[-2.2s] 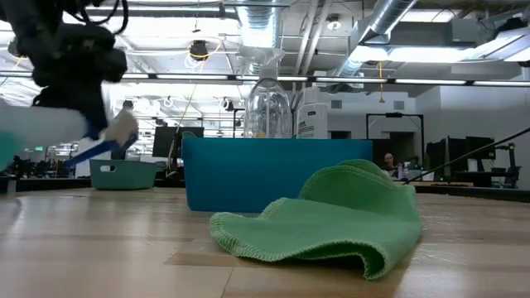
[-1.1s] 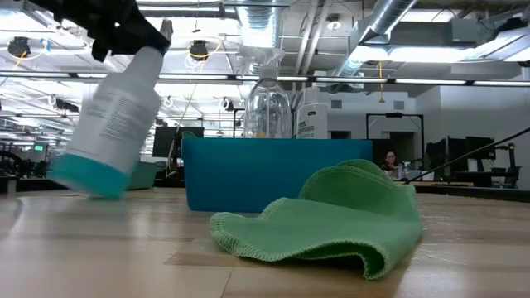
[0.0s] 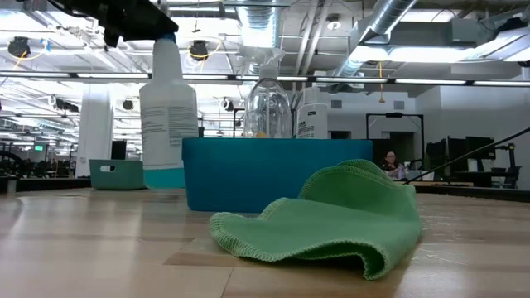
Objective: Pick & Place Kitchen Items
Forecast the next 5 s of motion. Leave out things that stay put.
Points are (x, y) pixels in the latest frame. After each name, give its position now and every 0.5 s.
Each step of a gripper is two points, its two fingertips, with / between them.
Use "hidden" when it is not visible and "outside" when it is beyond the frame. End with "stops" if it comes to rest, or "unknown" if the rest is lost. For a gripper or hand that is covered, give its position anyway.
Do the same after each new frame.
white spray bottle with blue trigger: (168, 114) (161, 120) (155, 120) (151, 121) (148, 120) (145, 118) stops
robot's left gripper: (174, 32)/(177, 27) (171, 39)/(174, 33) (167, 43)/(170, 33) (166, 46)/(170, 27) (156, 28)/(155, 2) (153, 28)/(150, 0) (152, 35)/(151, 10) (148, 30)/(146, 4) (140, 36)/(132, 6) outside outside

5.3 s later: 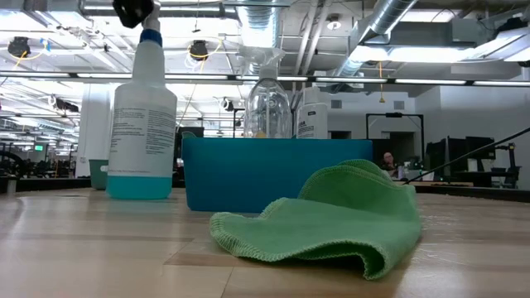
robot's left gripper: outside outside outside outside outside (165, 8)/(141, 2) (165, 15)/(147, 10) (161, 13)/(150, 10) (156, 10)/(154, 8) (155, 9)/(153, 8) (153, 3)/(151, 2)

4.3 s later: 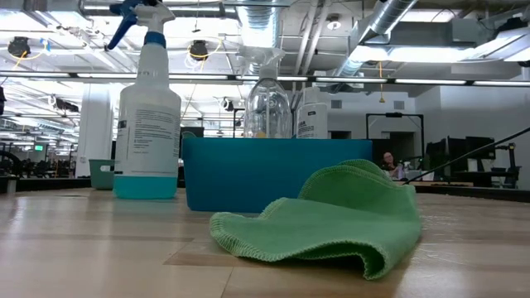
white spray bottle with blue trigger: (148, 118) (144, 115) (139, 112) (138, 107) (155, 91) (167, 78) (171, 71) (174, 63) (188, 60) (205, 58) (238, 66)
blue plastic bin: (277, 175) (277, 175) (277, 175) (278, 175) (279, 175) (282, 175) (288, 175) stops
robot's left gripper: (155, 9)/(153, 8) (153, 5)/(151, 4) (152, 0)/outside outside outside outside outside outside outside outside outside

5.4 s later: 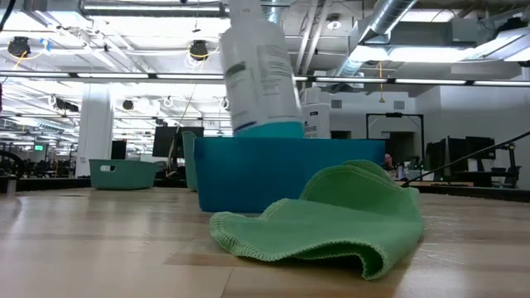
white spray bottle with blue trigger: (260, 76) (269, 101) (264, 119) (257, 120) stops

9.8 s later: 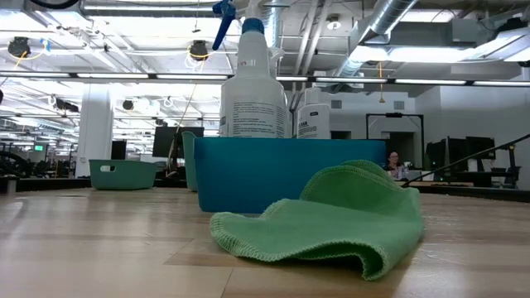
blue sponge: hidden hidden (20, 164) (65, 147) (111, 130) (153, 111) (174, 96) (170, 100) (160, 115) (159, 123) (170, 104)
robot's left gripper: outside outside outside (55, 149)/(55, 149) (102, 131)/(102, 131) (141, 117)/(141, 117) (166, 101)/(166, 101) (160, 104)/(160, 104) (152, 117)/(152, 117) (146, 131)/(146, 131) (145, 132)/(145, 131)

